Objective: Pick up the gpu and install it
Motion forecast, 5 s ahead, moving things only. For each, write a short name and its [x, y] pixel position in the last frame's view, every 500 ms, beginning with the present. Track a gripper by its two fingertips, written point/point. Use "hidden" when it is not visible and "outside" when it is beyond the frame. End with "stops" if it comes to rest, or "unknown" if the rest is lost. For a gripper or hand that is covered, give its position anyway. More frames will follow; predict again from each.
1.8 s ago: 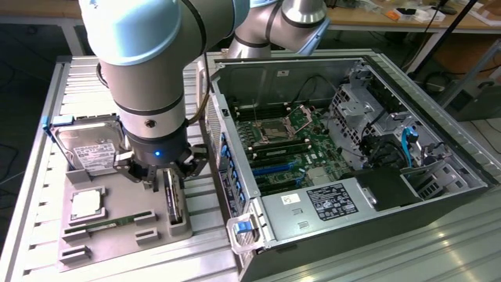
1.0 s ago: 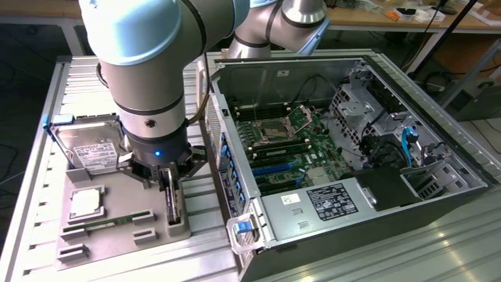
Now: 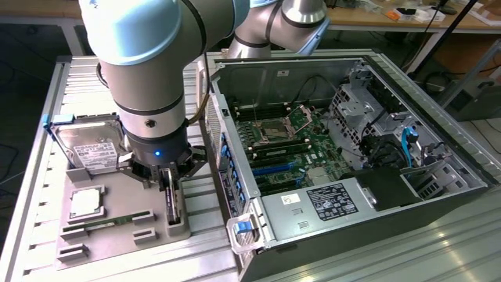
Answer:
graphics card: [169, 186] [169, 185] [168, 184] [167, 182] [167, 178] [166, 176] [166, 173] [166, 171] [165, 169] stops
gripper: [175, 184]/[164, 185] [175, 184]/[164, 185] [174, 182]/[164, 183] [174, 180]/[164, 181] [174, 177]/[163, 179] [173, 175]/[163, 176] [173, 173]/[162, 174] [173, 171]/[162, 172] [172, 168]/[161, 169] stops

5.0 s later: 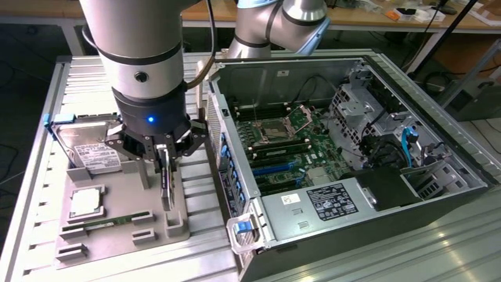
graphics card: [165, 166] [165, 165] [164, 162] [163, 158] [163, 152] [162, 146] [161, 139] [160, 131] [159, 122] [157, 110] [159, 108]
gripper: [172, 166]/[161, 167] [172, 166]/[161, 167] [172, 163]/[160, 164] [171, 158]/[159, 159] [170, 153]/[158, 154] [169, 146]/[157, 147] [168, 141]/[156, 142] [167, 131]/[154, 132] [166, 123]/[153, 124] [165, 113]/[151, 113] [164, 108]/[150, 108]

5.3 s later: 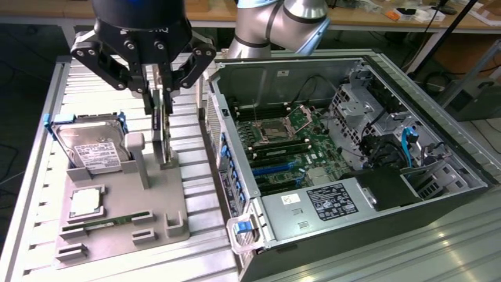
graphics card: [160, 106] [170, 104] [180, 102] [191, 101] [200, 99] [207, 99] [214, 99] [223, 98] [232, 97] [239, 97] [246, 97]
gripper: [168, 107]/[154, 108] [177, 107]/[163, 107] [187, 106]/[173, 106] [197, 105]/[183, 105] [206, 104]/[192, 105] [212, 103]/[199, 104] [219, 103]/[206, 103] [225, 102]/[212, 103] [235, 102]/[223, 102] [243, 101]/[231, 101] [251, 100]/[239, 101]

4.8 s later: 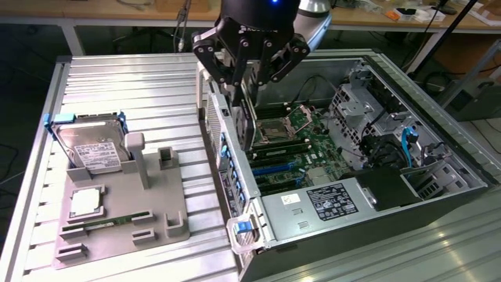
graphics card: [243, 97] [251, 97] [258, 97] [264, 97] [271, 97] [279, 97] [286, 96] [293, 95] [299, 95] [306, 94] [308, 93]
gripper: [248, 100]/[236, 101] [256, 100]/[244, 100] [263, 99]/[251, 99] [271, 98]/[259, 99] [278, 98]/[266, 98] [285, 97]/[274, 98] [293, 96]/[282, 97] [301, 96]/[290, 96] [307, 95]/[297, 96] [314, 95]/[304, 95] [317, 94]/[307, 95]

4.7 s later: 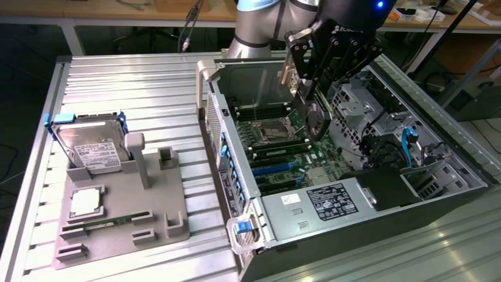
graphics card: [308, 93] [308, 93] [310, 93] [313, 93] [316, 93] [319, 93] stops
gripper: [317, 94]/[307, 95] [317, 94]/[307, 95] [317, 94]/[307, 95] [317, 94]/[307, 95] [321, 94]/[311, 94] [328, 93]/[319, 94] stops

